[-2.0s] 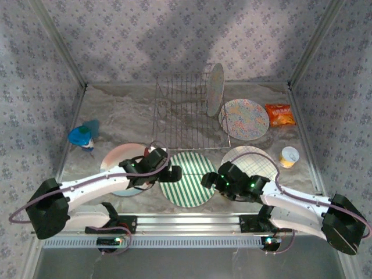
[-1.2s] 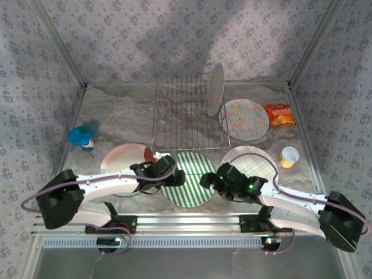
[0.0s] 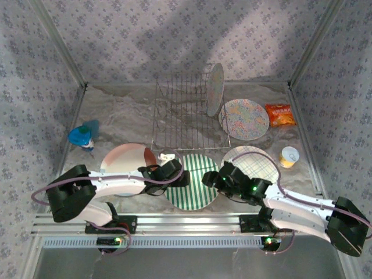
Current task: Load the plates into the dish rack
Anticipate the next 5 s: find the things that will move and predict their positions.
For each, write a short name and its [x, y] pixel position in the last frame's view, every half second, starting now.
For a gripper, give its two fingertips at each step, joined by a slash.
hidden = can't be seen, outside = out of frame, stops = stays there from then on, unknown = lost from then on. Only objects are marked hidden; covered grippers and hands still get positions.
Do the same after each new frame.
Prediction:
green and white striped plate: [191, 182] [191, 181] [191, 180] [192, 185] [191, 188] [188, 188] [187, 183] [186, 167] [188, 136] [186, 117] [180, 110]
robot's left gripper: [166, 177]/[186, 177] [166, 177]/[185, 177] [164, 176]/[184, 175] [159, 172]/[178, 170] [144, 162]/[161, 156] [137, 162]/[154, 157] [136, 160]/[153, 153] [137, 157]/[153, 150] [137, 143]/[147, 133] [145, 132]/[151, 121] [146, 130]/[149, 120]
robot's right gripper: [204, 179]/[215, 186] [211, 182]/[214, 184] [211, 181]/[212, 181] [212, 182]/[212, 182] [210, 184]/[210, 184] [207, 180]/[207, 180] [206, 175]/[207, 175] [205, 163]/[206, 163] [211, 129]/[211, 129] [209, 114]/[209, 114] [204, 110]/[205, 110]

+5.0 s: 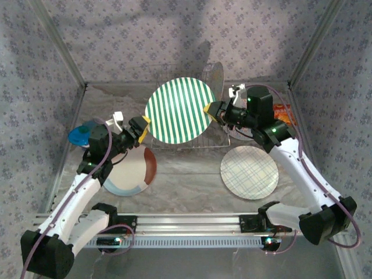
green and white striped plate: [180, 110] [176, 112] [174, 112] [175, 111] [179, 110] [185, 105] [188, 106] [191, 105] [193, 103] [195, 102] [210, 91]
robot's left gripper: [146, 130]/[149, 120] [147, 123]/[147, 118] [145, 119]/[145, 119] [144, 112]/[144, 111] [148, 106]/[148, 106] [153, 95]/[153, 95] [162, 92]/[162, 92] [162, 91]/[162, 91] [160, 91]/[161, 91] [158, 98]/[164, 90] [131, 88]/[141, 81]
robot's right gripper: [205, 110]/[205, 110] [199, 110]/[200, 111] [198, 112]/[198, 113] [198, 110]/[201, 115] [199, 111]/[205, 119] [216, 100]/[223, 109] [222, 105]/[227, 110] [213, 108]/[217, 111] [213, 107]/[213, 107] [217, 105]/[217, 105] [227, 97]/[228, 97]

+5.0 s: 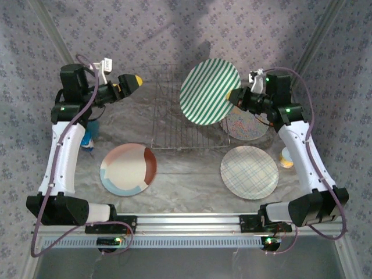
green and white striped plate: [210, 91] [211, 87] [209, 83] [207, 81] [205, 81] [203, 81] [203, 85] [203, 87] stops
robot's left gripper: [130, 88]/[141, 81] [118, 103]/[135, 97] [111, 113]/[130, 108] [111, 112]/[130, 107] [111, 112]/[131, 107] [111, 112]/[131, 107] [111, 112]/[131, 107] [112, 113]/[131, 108] [112, 113]/[132, 109] [111, 116]/[131, 110] [92, 141]/[110, 126]
robot's right gripper: [227, 97]/[228, 97] [221, 93]/[222, 93] [215, 82]/[216, 82] [214, 82]/[215, 82] [209, 77]/[210, 77] [205, 80]/[205, 80] [205, 86]/[206, 86] [204, 89]/[204, 89] [201, 91]/[210, 91] [198, 75]/[221, 77] [186, 118]/[207, 119]

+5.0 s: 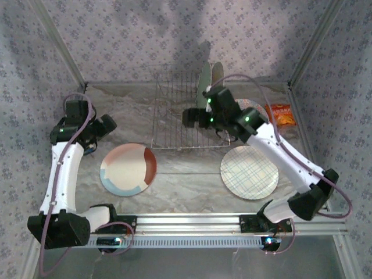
cream plate with pink, blue and rust rim: [128, 170] [128, 170] [128, 170] [128, 170] [128, 170] [127, 170] [123, 173] [119, 176] [116, 177] stops
robot's left gripper: [92, 140]/[110, 125] [97, 169]/[113, 153] [97, 169]/[112, 154] [101, 162]/[116, 148] [104, 163]/[119, 149] [106, 162]/[120, 148] [107, 159]/[121, 146] stops
robot's right gripper: [186, 117]/[208, 118] [165, 161]/[185, 161] [154, 170]/[173, 169] [149, 174]/[168, 173] [147, 175]/[166, 174] [144, 175]/[164, 174] [141, 174]/[160, 173] [139, 176]/[157, 177] [134, 176]/[147, 178] [133, 175]/[145, 178] [138, 178]/[142, 179]

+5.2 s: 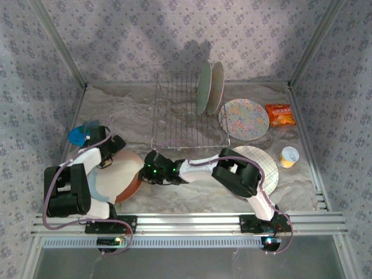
cream plate with pink, blue and rust rim: [116, 177] [121, 169] [126, 160] [134, 143] [155, 114] [174, 99] [170, 100] [164, 102] [159, 103] stops
robot's left gripper: [107, 158]/[121, 145] [105, 158]/[119, 144] [94, 139]/[109, 123] [91, 124]/[108, 110] [106, 121]/[122, 112] [124, 118]/[134, 109] [129, 116]/[137, 106] [132, 115]/[137, 106] [133, 108]/[134, 106] [133, 107]/[133, 106] [133, 105]/[133, 105]
robot's right gripper: [139, 177]/[141, 178] [139, 174]/[139, 174] [142, 164]/[143, 165] [150, 142]/[150, 142] [178, 113]/[179, 113] [201, 105]/[201, 106] [198, 106]/[198, 107] [189, 108]/[189, 108] [185, 108]/[185, 109] [186, 112]/[187, 113] [189, 108]/[194, 120]

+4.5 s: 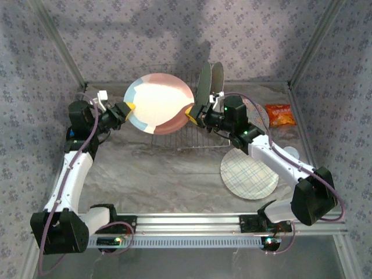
cream plate with pink, blue and rust rim: [159, 103] [159, 101] [163, 101] [174, 115] [176, 116] [176, 116] [176, 117] [180, 114] [184, 103] [190, 90] [195, 77]
robot's left gripper: [133, 107]/[133, 106] [133, 105]/[133, 105] [136, 96]/[136, 95] [149, 104]/[149, 104] [151, 105]/[151, 105] [150, 106]/[150, 106] [149, 108]/[152, 107] [147, 111]/[154, 107] [133, 101]/[146, 96] [122, 117]/[140, 113] [119, 120]/[139, 117]
robot's right gripper: [186, 112]/[187, 113] [189, 108]/[194, 120] [209, 103]/[216, 112] [210, 116]/[216, 120] [205, 119]/[208, 121] [204, 120]/[205, 120] [204, 120]/[204, 120] [207, 119]/[207, 120] [211, 115]/[211, 115] [207, 98]/[207, 98] [202, 79]/[202, 79]

